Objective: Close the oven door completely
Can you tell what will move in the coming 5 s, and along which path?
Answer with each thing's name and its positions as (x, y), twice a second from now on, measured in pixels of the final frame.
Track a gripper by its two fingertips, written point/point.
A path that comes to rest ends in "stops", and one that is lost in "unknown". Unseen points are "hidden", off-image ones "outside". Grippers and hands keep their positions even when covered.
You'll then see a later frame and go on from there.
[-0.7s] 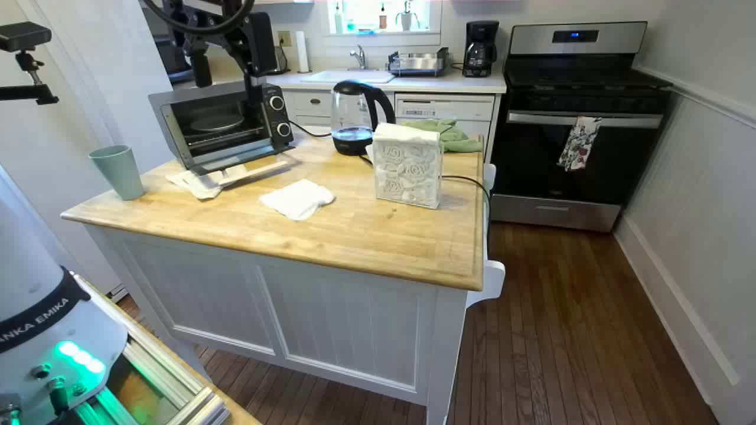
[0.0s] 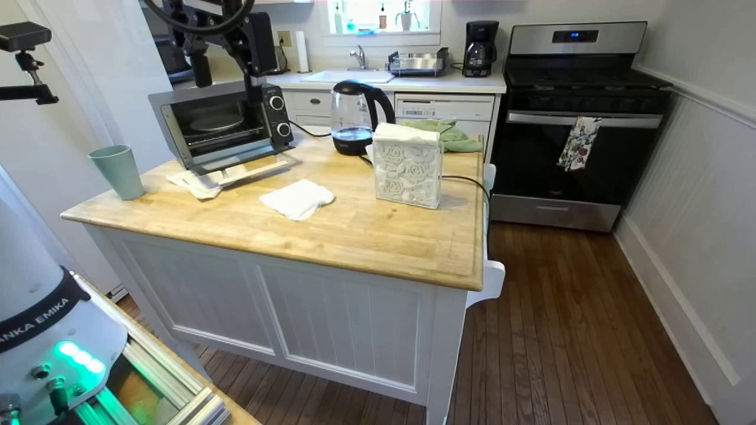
gripper: (256, 104)/(210, 88) (232, 141)/(194, 122) (234, 149)/(204, 130) (248, 135)/(218, 115) (258, 134)/(229, 113) (264, 136)/(234, 116) (279, 150)/(253, 132) (286, 157)/(275, 150) (289, 155)/(288, 155) stops

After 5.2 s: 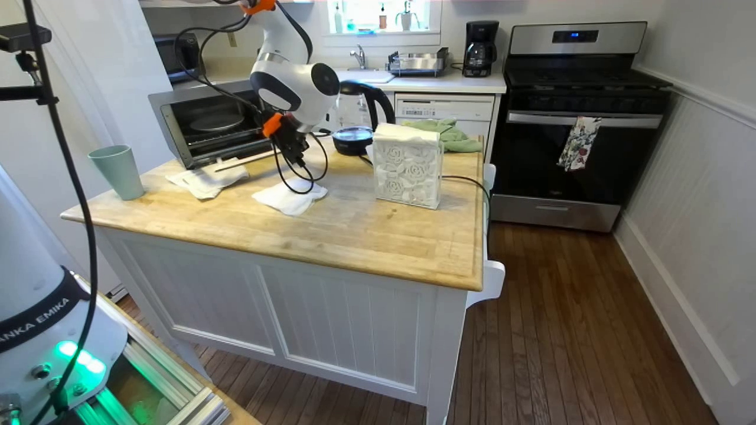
toaster oven glass door: (239, 156) (235, 148) (233, 143) (231, 139) (229, 135) (227, 132) (224, 129) stops
gripper: (284, 145)/(284, 144) (277, 132)/(277, 132) (268, 118)/(267, 118) (266, 115)/(265, 115) (263, 110)/(263, 110) (261, 106)/(261, 106) (260, 97)/(260, 97) (260, 91)/(259, 91) (269, 89)/(265, 87) (273, 78)/(249, 72) (272, 69)/(236, 68)

